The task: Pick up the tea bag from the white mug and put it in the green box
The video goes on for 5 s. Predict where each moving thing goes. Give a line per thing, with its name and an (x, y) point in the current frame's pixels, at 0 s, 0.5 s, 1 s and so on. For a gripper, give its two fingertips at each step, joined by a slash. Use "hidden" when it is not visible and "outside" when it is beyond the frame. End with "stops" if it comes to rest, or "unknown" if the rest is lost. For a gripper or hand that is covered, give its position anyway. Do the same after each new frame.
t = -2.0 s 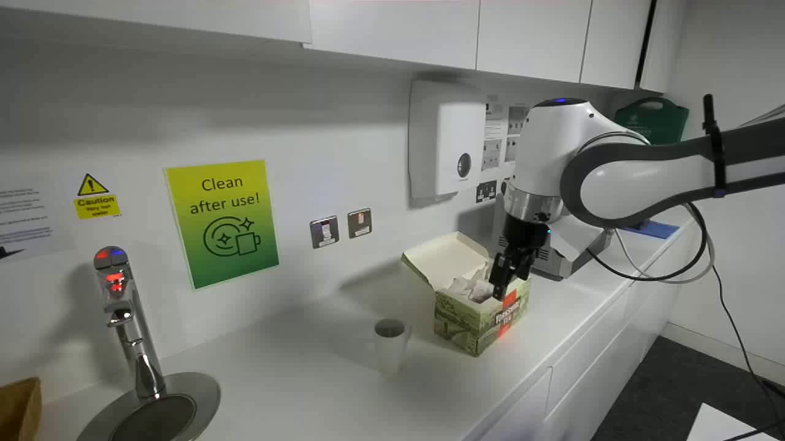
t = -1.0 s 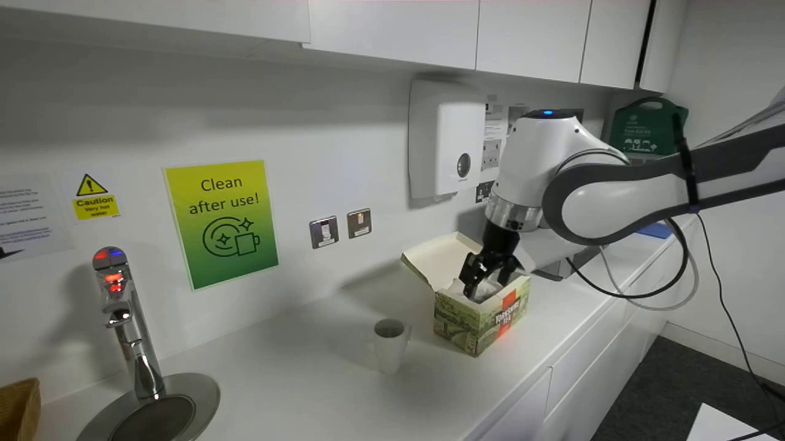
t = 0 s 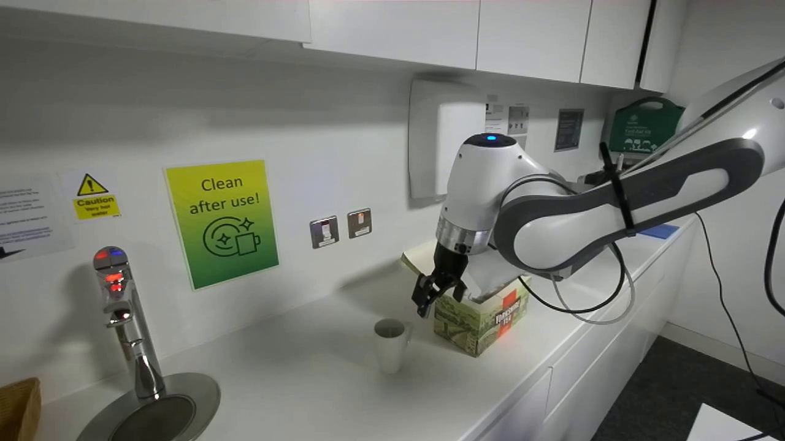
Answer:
gripper: (454, 298)/(423, 314) (454, 299)/(423, 315) (454, 299)/(423, 315) (454, 299)/(423, 315) (454, 299)/(423, 315) (454, 299)/(423, 315) (457, 306)/(426, 324) (458, 308)/(427, 326) (456, 313)/(425, 331) (448, 305)/(416, 322) (425, 302)/(394, 317)

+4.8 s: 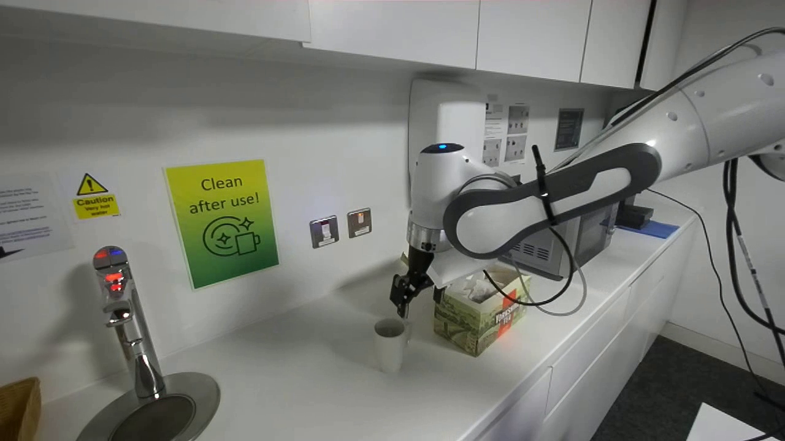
gripper: (435, 301)/(404, 316) (409, 308)/(377, 323) (396, 314)/(375, 323) (404, 309)/(380, 319) (403, 315)/(382, 325) (400, 316)/(381, 325) (398, 318)/(382, 325) (398, 324)/(384, 331) (398, 328)/(384, 335) stops

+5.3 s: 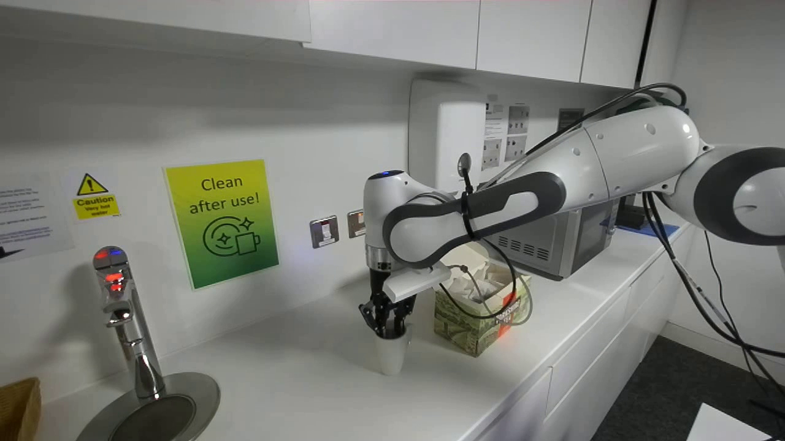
white tea bag: hidden hidden hidden hidden hidden (381, 339) (378, 333) (402, 312) (438, 286) (478, 262) (518, 244)
gripper: (398, 333)/(383, 341) (397, 337)/(385, 344) (398, 339)/(383, 347) (392, 345)/(391, 346) (390, 345)/(389, 345) (378, 334)/(378, 334) (372, 326)/(372, 326) (368, 300)/(367, 301) (411, 271)/(410, 271) (485, 257)/(485, 257) (521, 234)/(520, 234)

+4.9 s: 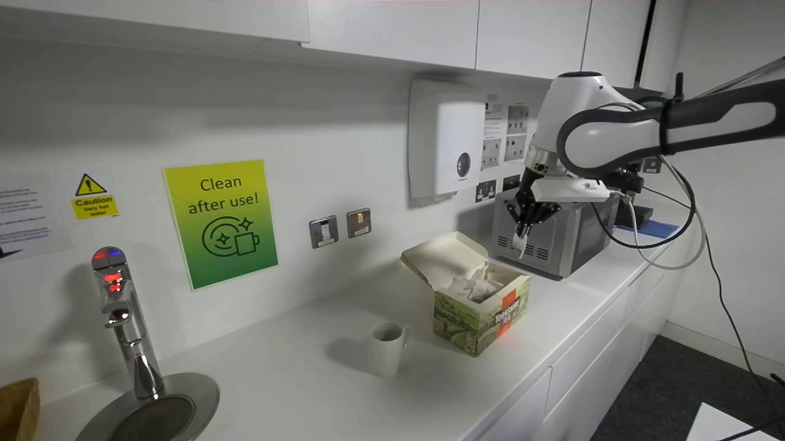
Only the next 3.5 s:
white tea bag: (520, 244) (502, 251) (482, 272) (481, 266) (483, 270) (489, 283) (490, 291) (487, 291)
gripper: (520, 236)/(520, 236) (500, 245)/(500, 245) (478, 267)/(477, 267) (479, 258)/(479, 258) (482, 260)/(482, 260) (491, 277)/(490, 277) (493, 284)/(478, 287) (487, 273)/(454, 280)

